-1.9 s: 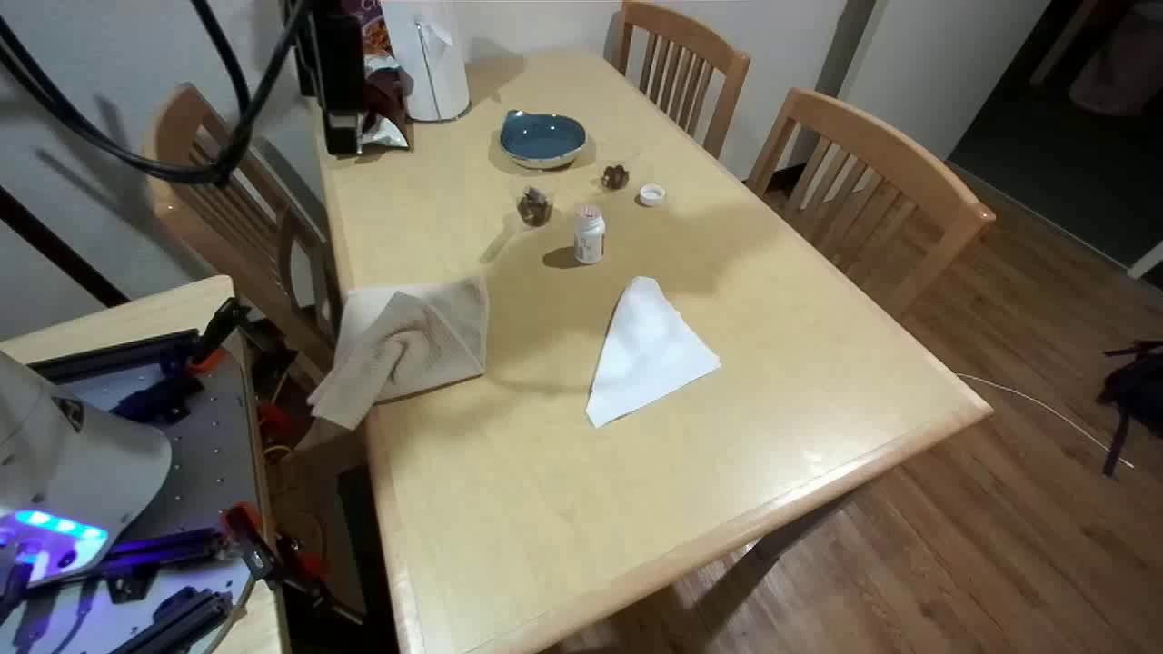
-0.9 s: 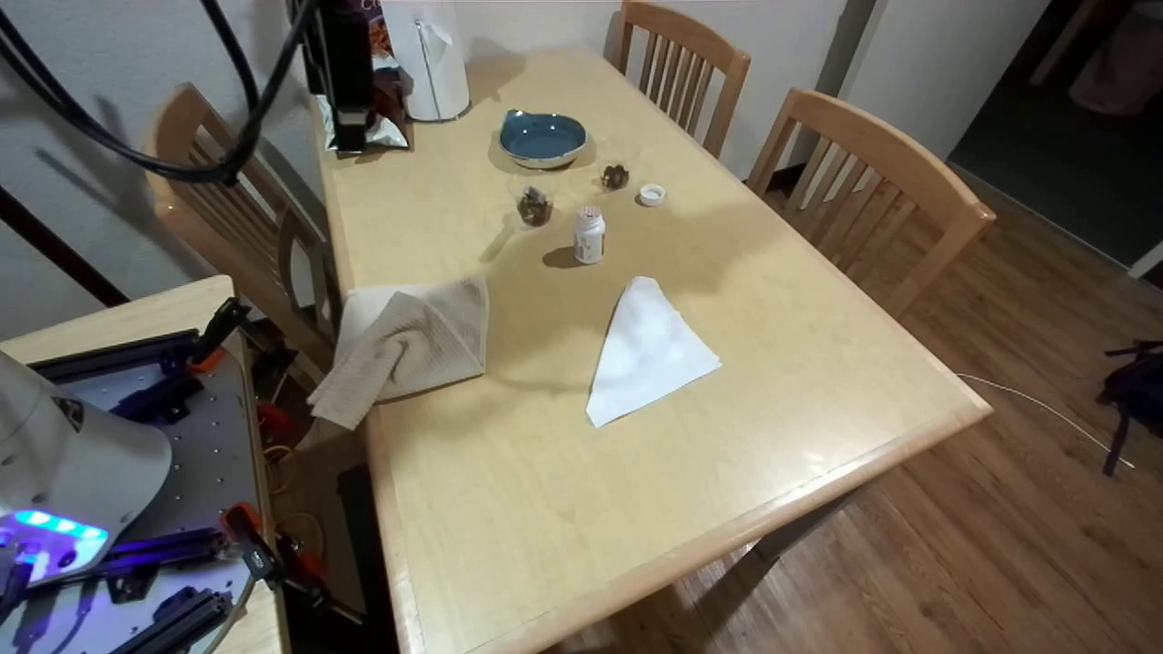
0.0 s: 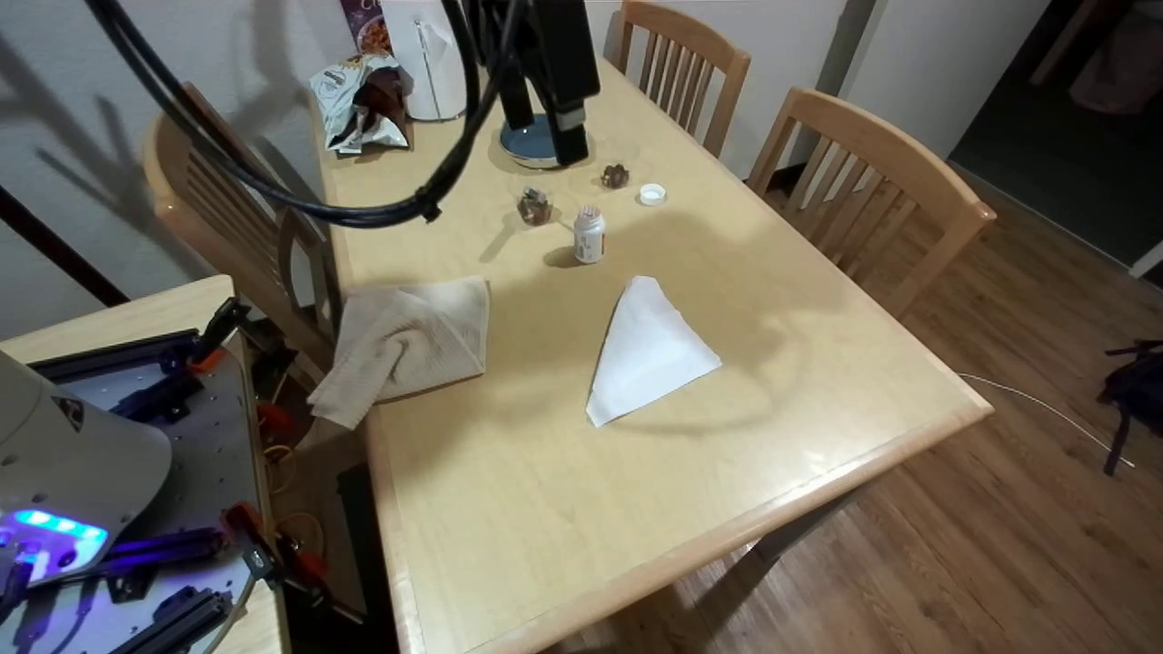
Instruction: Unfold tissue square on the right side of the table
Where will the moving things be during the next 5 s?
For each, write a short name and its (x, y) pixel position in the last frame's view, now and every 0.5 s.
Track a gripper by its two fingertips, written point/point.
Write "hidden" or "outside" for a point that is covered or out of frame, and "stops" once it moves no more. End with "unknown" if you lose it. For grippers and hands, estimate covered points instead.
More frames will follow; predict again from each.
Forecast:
gripper: (572, 161)/(526, 130) (573, 184)/(504, 157) (595, 197)/(515, 171) (644, 281)/(553, 255) (674, 367)/(583, 354) (692, 380)/(602, 371) (716, 283)/(642, 298) (724, 271)/(654, 286) (706, 268)/(637, 267) (724, 287)/(653, 271) (740, 296)/(668, 281)

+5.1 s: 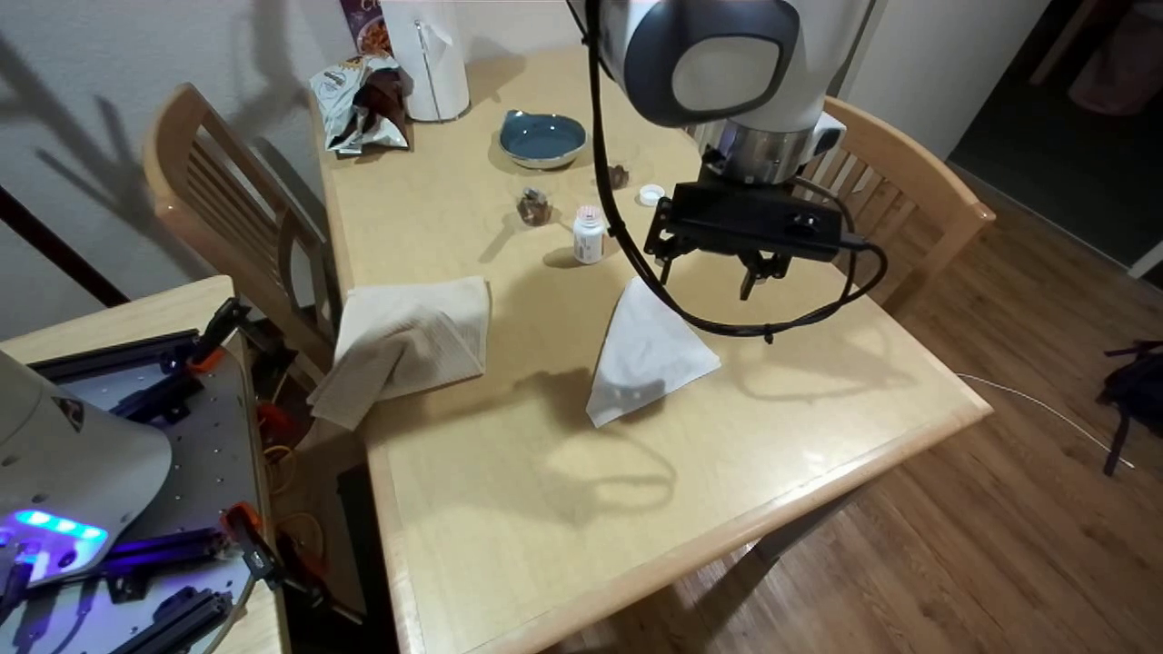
gripper: (740, 296)/(667, 281) (727, 317)/(659, 301) (719, 361)/(657, 341) (733, 376)/(672, 357) (735, 379)/(694, 368) (725, 379)/(705, 373) (726, 379)/(679, 362) (744, 389)/(684, 372) (747, 385)/(687, 371) (760, 375)/(698, 362) (757, 361)/(696, 349)

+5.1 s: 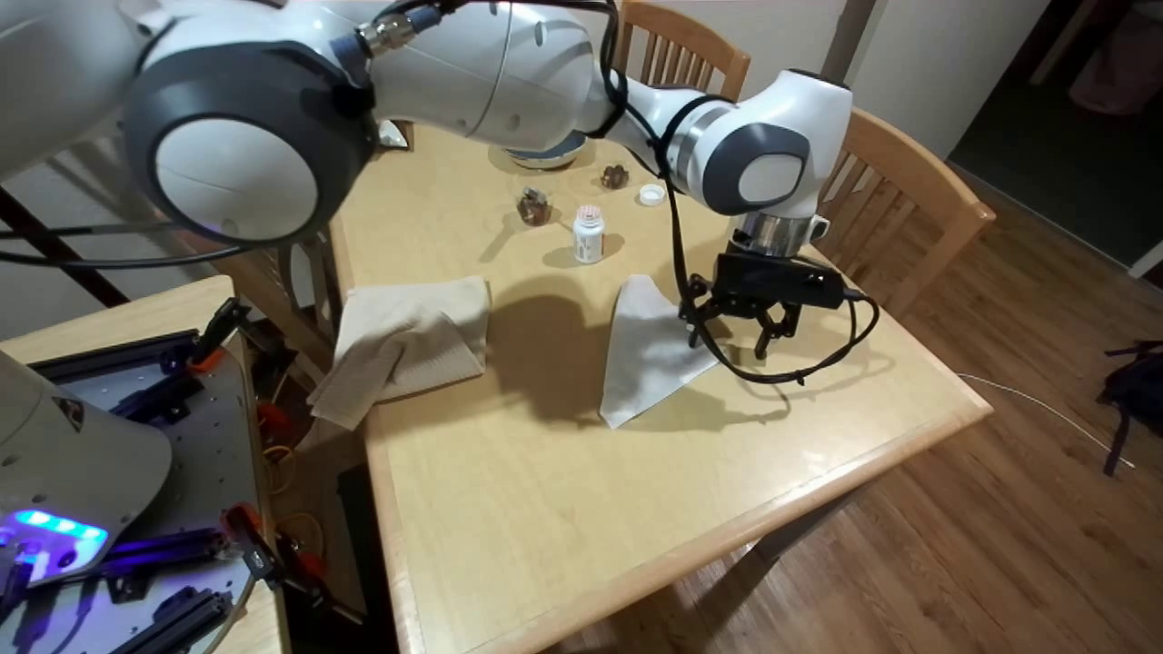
gripper: (756, 357)/(695, 345) (743, 346)/(703, 340) (744, 353)/(699, 344) (747, 362)/(688, 345) (739, 367)/(690, 351) (718, 371)/(698, 364) (701, 370)/(699, 369) (702, 365)/(699, 364) (715, 334)/(713, 334) (688, 309)/(686, 308) (669, 285)/(667, 285)

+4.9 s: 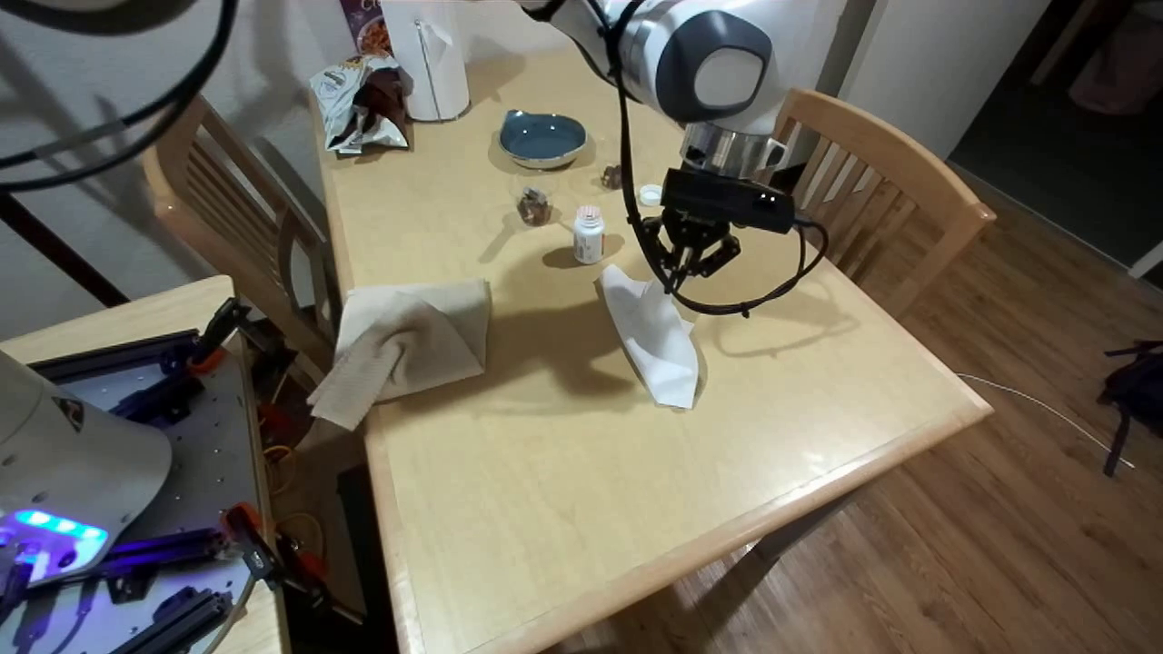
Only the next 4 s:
white tissue square: (654, 334) (642, 329) (625, 341) (607, 353) (603, 356) (605, 358) (608, 353) (613, 348) (617, 346)
gripper: (673, 294)/(671, 293) (639, 280)/(637, 279) (553, 343)/(551, 342) (535, 353)/(533, 352) (535, 352)/(533, 352) (538, 358)/(534, 357) (548, 355)/(520, 347) (568, 339)/(513, 325) (581, 275)/(519, 266)

